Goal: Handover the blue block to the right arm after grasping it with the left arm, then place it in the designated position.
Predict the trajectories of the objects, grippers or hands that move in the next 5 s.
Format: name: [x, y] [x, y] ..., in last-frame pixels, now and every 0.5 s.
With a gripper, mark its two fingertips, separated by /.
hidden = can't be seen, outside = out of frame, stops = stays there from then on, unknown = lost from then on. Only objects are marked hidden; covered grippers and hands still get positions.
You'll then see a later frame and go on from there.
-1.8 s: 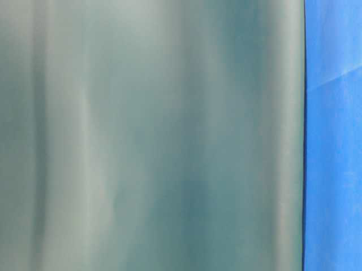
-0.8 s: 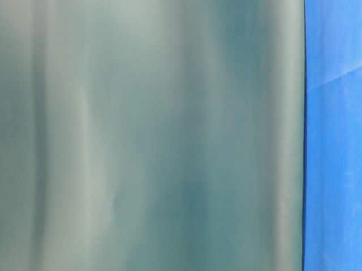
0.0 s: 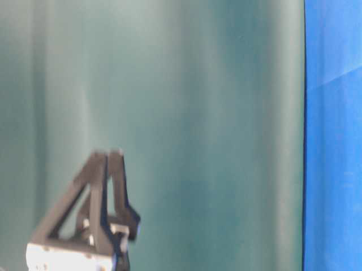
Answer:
robot's left gripper: [104, 155]/[80, 159] [122, 93]/[105, 78] [147, 92]/[136, 78] [196, 102]/[198, 92] [196, 103]/[197, 92] [196, 103]/[197, 92] [196, 103]/[197, 91] [215, 104]/[221, 92] [286, 103]/[310, 90] [358, 104]/outside outside

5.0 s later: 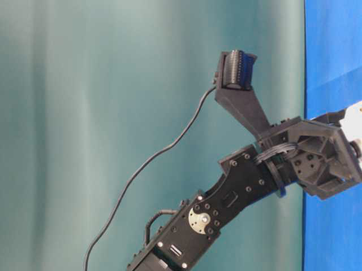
blue block: hidden hidden hidden [326, 130] [267, 136] [218, 140] [175, 143] [156, 145] [156, 145] stops
robot's left gripper: outside outside outside [344, 117]/outside [259, 125]/[268, 123] [197, 122]/[198, 120] [181, 130]/[180, 129] [164, 131]/[162, 131] stops

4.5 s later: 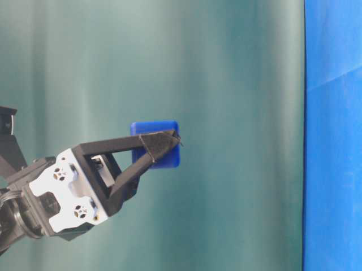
blue block: [156, 145] [154, 143] [149, 143] [135, 154] [134, 166] [131, 165] stops
robot's left gripper: [164, 131]/[161, 130] [164, 130]/[162, 130] [157, 124]/[153, 123] [139, 137]/[133, 139] [130, 148]/[122, 151] [128, 148]/[119, 151] stops

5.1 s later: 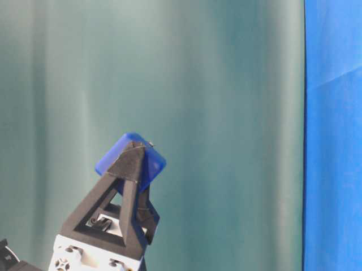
blue block: [131, 165] [131, 165] [131, 165] [131, 165] [131, 166] [133, 166] [131, 165] [130, 163] [139, 155] [137, 98] [131, 61]
robot's left gripper: [128, 148]/[118, 151] [128, 148]/[118, 151] [128, 148]/[118, 151] [128, 148]/[118, 151] [128, 147]/[118, 150] [128, 148]/[118, 150] [126, 146]/[116, 149] [126, 144]/[116, 147] [139, 135]/[125, 138] [138, 140]/[122, 144] [131, 153]/[113, 160]
robot's right gripper: outside outside outside/[70, 6] [142, 85]/[63, 100] [139, 153]/[60, 162] [152, 164]/[74, 177] [136, 163]/[97, 172] [133, 164]/[92, 173] [140, 160]/[100, 171] [141, 109]/[102, 122] [125, 9]/[88, 28]

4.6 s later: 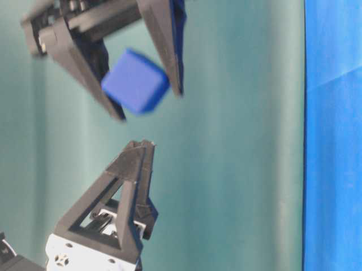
blue block: [136, 81] [129, 55] [122, 29] [117, 8] [117, 8] [117, 8] [118, 8] [139, 4] [170, 0] [178, 0] [225, 26]
robot's left gripper: [134, 146]/[117, 150] [131, 153]/[112, 160] [130, 153]/[112, 160] [130, 153]/[112, 160] [130, 153]/[113, 160] [130, 153]/[112, 160] stops
robot's right gripper: [137, 84]/[100, 98] [120, 1]/[84, 20] [129, 2]/[98, 25] [93, 2]/[101, 24] [86, 4]/[99, 24] [86, 3]/[99, 24] [90, 3]/[102, 24] outside/[127, 16] outside/[161, 2] outside/[161, 4] [212, 37]/[209, 50]

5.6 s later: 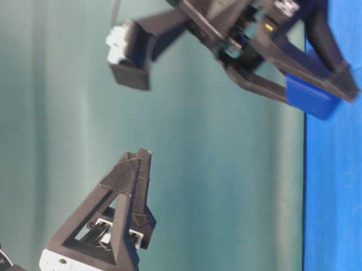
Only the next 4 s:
blue block: [316, 85] [361, 119] hidden hidden hidden hidden hidden hidden hidden
robot's right gripper: [304, 119]/[292, 121] outside/[355, 158] outside outside outside/[353, 166] [259, 123]/[254, 124] [134, 40]/[154, 60] outside/[109, 10] outside/[117, 17]

